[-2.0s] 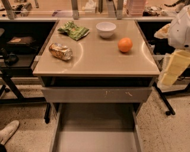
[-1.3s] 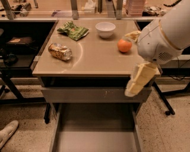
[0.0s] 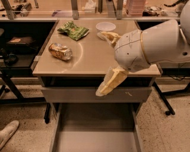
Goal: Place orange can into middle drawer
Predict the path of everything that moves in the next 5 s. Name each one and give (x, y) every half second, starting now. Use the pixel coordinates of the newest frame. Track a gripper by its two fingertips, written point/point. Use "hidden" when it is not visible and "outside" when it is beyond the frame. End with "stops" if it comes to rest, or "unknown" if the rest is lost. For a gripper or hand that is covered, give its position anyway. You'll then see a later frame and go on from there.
robot gripper: (98, 94)/(98, 34) (86, 92)/(86, 36) (74, 89)/(75, 38) (66, 85)/(67, 39) (71, 79)/(73, 41) (75, 76)/(79, 43) (73, 75)/(79, 41) (71, 71)/(80, 40) (66, 65)/(79, 39) (61, 62)/(77, 38) (56, 61)/(73, 39)

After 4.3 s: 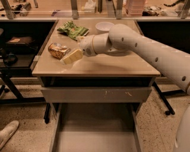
orange can: (61, 52) (61, 52) (61, 52) (60, 52) (60, 51) (60, 51) (63, 53) (68, 63) (72, 78) (81, 93) (87, 94)
robot gripper: (62, 62)/(77, 38) (57, 61)/(75, 39) (56, 61)/(73, 40) (56, 59)/(71, 42) (57, 56)/(67, 45) (59, 56)/(67, 46) (61, 58)/(70, 47) (67, 70)/(75, 56) (69, 88)/(78, 71) (78, 103)/(86, 86) (85, 104)/(93, 87)

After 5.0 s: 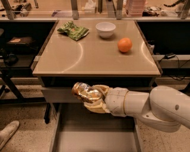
orange can: (87, 94) (93, 93) (108, 91) (113, 92) (119, 93) (112, 103) (108, 119) (111, 126) (109, 127) (108, 131) (109, 131)
robot gripper: (85, 104)/(93, 87) (90, 103)/(98, 86) (106, 101)/(111, 84) (113, 102)/(116, 85) (119, 102)/(121, 85) (112, 113)/(113, 95) (109, 128)/(109, 111) (114, 136)/(112, 119) (112, 137)/(110, 120) (110, 138)/(110, 124) (111, 138)/(111, 124)

